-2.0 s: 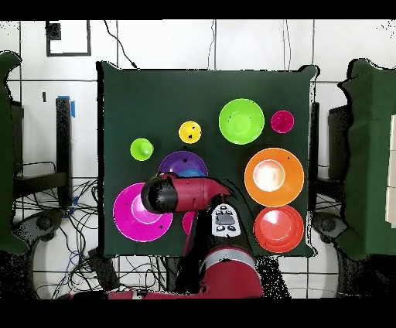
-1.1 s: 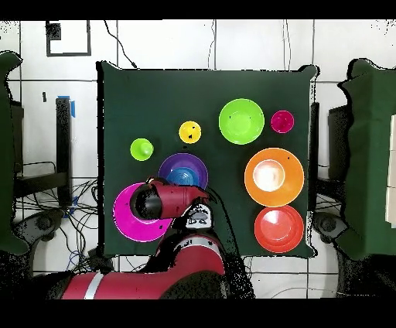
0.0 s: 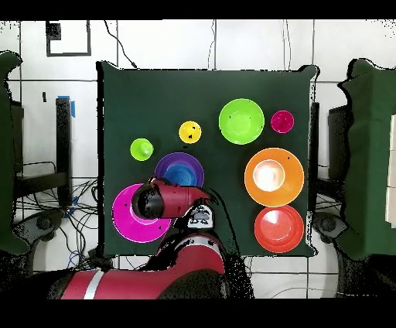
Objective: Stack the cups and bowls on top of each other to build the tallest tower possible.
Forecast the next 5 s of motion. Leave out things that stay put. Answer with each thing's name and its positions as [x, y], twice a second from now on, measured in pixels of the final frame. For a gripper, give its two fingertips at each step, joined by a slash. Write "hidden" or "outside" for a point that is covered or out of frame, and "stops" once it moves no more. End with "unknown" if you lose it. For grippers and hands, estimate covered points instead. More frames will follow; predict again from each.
gripper: [165, 180]/[175, 183] [168, 180]/[179, 184] [175, 175]/[185, 180] [170, 172]/[181, 177] [167, 171]/[178, 175] [166, 173]/[177, 178] [164, 175]/[176, 179] [164, 178]/[175, 182] [163, 180]/[174, 185] [162, 180]/[174, 185] [159, 180]/[170, 185]

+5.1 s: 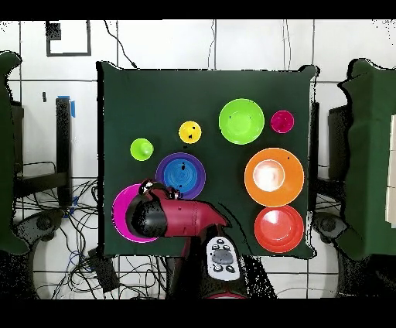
gripper: [158, 181]/[170, 185] [156, 181]/[168, 186] [156, 181]/[168, 186] [156, 181]/[167, 186] [155, 181]/[167, 186] [155, 181]/[167, 186] [158, 182]/[169, 186] [164, 181]/[175, 186] [167, 182]/[178, 187] [165, 184]/[177, 189] [164, 187]/[176, 192]

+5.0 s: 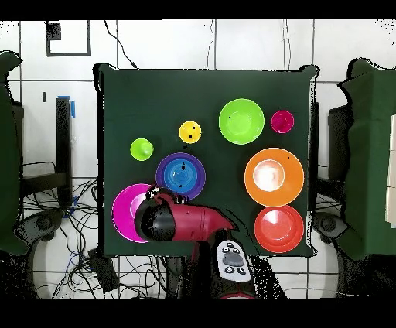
gripper: [164, 187]/[176, 192] [163, 188]/[174, 193] [162, 189]/[173, 193] [162, 189]/[173, 194] [163, 189]/[174, 194] [163, 189]/[174, 194] [173, 193]/[184, 198] [177, 198]/[188, 203] [174, 197]/[185, 201] [171, 194]/[182, 199] [160, 200]/[172, 204]

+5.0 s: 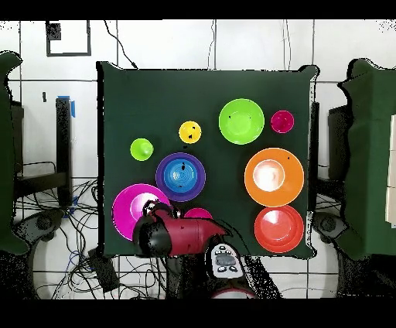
gripper: [160, 200]/[172, 204] [149, 206]/[161, 209] [148, 207]/[159, 209] [156, 214]/[168, 217] [160, 216]/[171, 219] [162, 220]/[173, 223] [165, 224]/[176, 227] [166, 227]/[177, 230] [165, 225]/[176, 229] [163, 217]/[174, 221] [161, 216]/[172, 220]

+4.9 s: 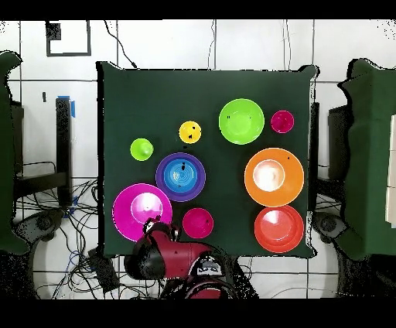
large magenta bowl: [142, 212] [142, 212] [142, 212] [142, 212] [141, 212] [139, 209] [136, 207] [134, 204] [130, 203] [141, 195] [156, 190]
gripper: [161, 216]/[172, 220] [161, 216]/[172, 220] [161, 217]/[172, 220] [162, 219]/[171, 222] [165, 219]/[167, 219] [165, 216]/[167, 216] [161, 210]/[161, 210] [159, 208]/[159, 208] [155, 208]/[155, 208] [167, 202]/[167, 202] [184, 204]/[184, 204]

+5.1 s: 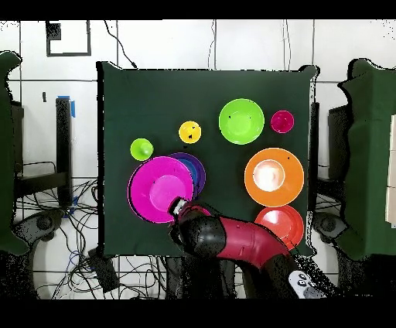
large magenta bowl: [161, 189] [158, 189] [155, 189] [158, 179] [162, 168] [163, 166] [165, 171] [167, 175] [168, 175] [171, 175] [175, 175]
gripper: [185, 204]/[185, 204] [183, 204]/[183, 204] [181, 205]/[181, 205] [186, 195]/[186, 195] [190, 180]/[190, 180] [189, 176]/[189, 176] [190, 179]/[190, 179] [194, 181]/[194, 181] [195, 180]/[195, 180] [196, 179]/[196, 179] [202, 178]/[202, 178]

